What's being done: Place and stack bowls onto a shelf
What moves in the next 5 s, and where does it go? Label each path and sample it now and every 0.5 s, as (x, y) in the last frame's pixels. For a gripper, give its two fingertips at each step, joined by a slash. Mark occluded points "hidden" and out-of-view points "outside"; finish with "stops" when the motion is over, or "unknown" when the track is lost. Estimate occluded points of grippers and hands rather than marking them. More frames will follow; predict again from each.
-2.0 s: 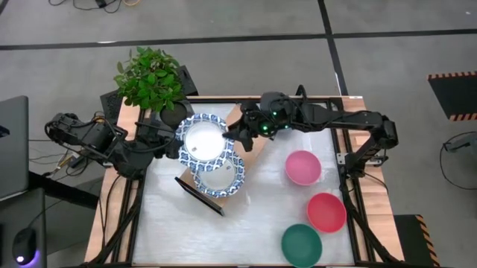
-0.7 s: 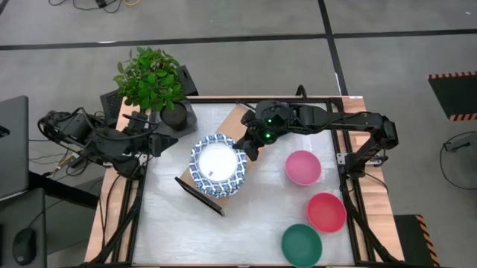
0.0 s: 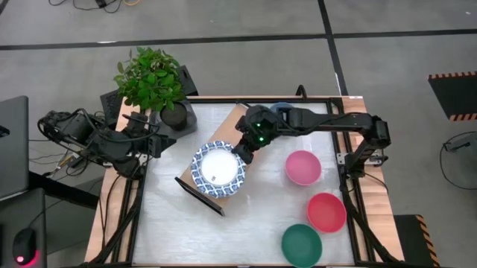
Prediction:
robot's left gripper: (169, 135)/(176, 139) (168, 135)/(176, 139) (167, 135)/(175, 139) (169, 140)/(178, 146) (171, 140)/(177, 151) (165, 150)/(171, 161) (163, 172)/(166, 182) stops
robot's right gripper: (232, 152)/(232, 152) (232, 157)/(234, 153) (247, 153)/(251, 147) (292, 154)/(298, 146) (293, 181)/(298, 174) (294, 180)/(298, 173) (293, 181)/(298, 174) (294, 181)/(298, 174) (293, 179)/(297, 174) (293, 179)/(297, 173) (296, 182)/(299, 177)

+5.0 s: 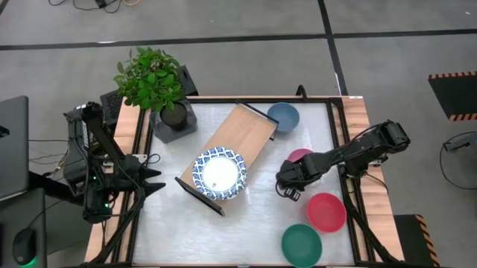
pink bowl: (303, 166) (299, 158) (272, 131) (254, 124) (249, 124) (247, 124) stops
robot's right gripper: (296, 182)/(299, 177) (297, 177)/(297, 176) (278, 150)/(277, 150) (267, 140)/(267, 140) (263, 138)/(263, 137) (262, 137)/(261, 136) (260, 138)/(255, 132) (263, 128)/(260, 115) (293, 128)/(293, 116) (291, 134)/(289, 124) (290, 135)/(289, 127)

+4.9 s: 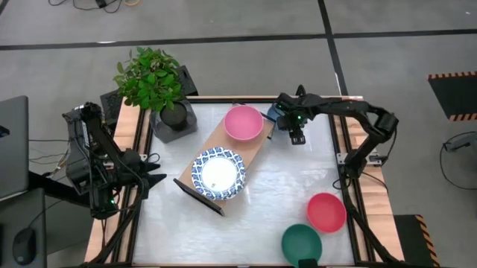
blue bowl: (281, 115) (290, 110) (295, 95) (277, 87) (254, 104) (247, 115) (245, 116) stops
robot's right gripper: (290, 137)/(289, 128) (292, 128)/(292, 128) (295, 112)/(295, 112) (278, 102)/(278, 102) (258, 130)/(257, 129) (254, 134)/(254, 134) (255, 133)/(254, 131) (254, 132)/(252, 126) (259, 128)/(257, 116) (259, 129)/(260, 121) (256, 131)/(256, 126)

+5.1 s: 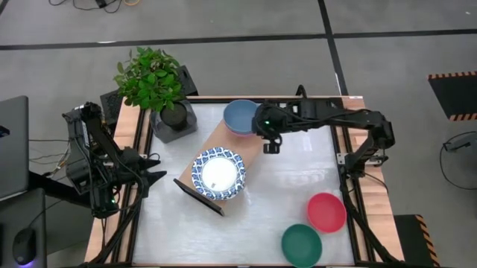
red bowl: (326, 212) (326, 212) (326, 212) (326, 212) (316, 197) (305, 181) (287, 150) (259, 113) (246, 108) (246, 110) (246, 113)
robot's right gripper: (258, 132)/(258, 127) (294, 169)/(297, 165) (325, 193)/(330, 186) (329, 195)/(335, 185) (332, 188)/(333, 185) (325, 180)/(325, 179) (299, 138)/(299, 138) (269, 99)/(269, 99) (259, 102)/(260, 101) stops

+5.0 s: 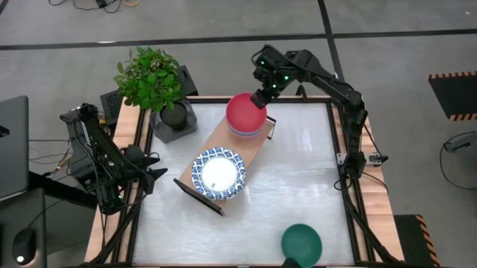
robot's right gripper: (257, 103)/(261, 99) (255, 92)/(258, 89) (252, 92)/(253, 91) (243, 88)/(243, 88) (243, 95)/(244, 94) (254, 104)/(255, 103) (264, 113)/(264, 112) (267, 115)/(268, 114) (285, 147)/(287, 143) (307, 201)/(311, 190) (307, 225)/(310, 215)

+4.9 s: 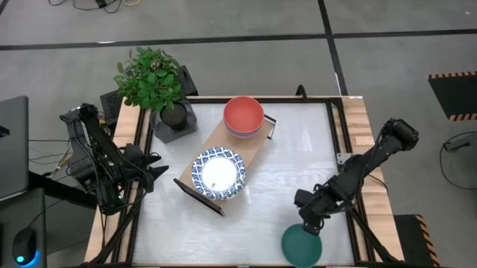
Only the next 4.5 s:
green bowl: (302, 246) (301, 247) (301, 247) (305, 243) (306, 242) (308, 236) (288, 174) (262, 110) (249, 106) (245, 112)
robot's right gripper: (307, 222)/(310, 212) (311, 227)/(314, 217) (313, 227)/(316, 217) (309, 230)/(311, 219) (310, 233)/(312, 222) (309, 222)/(309, 222) (295, 166)/(295, 166) (271, 96)/(271, 96) (258, 100)/(258, 100) (254, 106)/(254, 106)

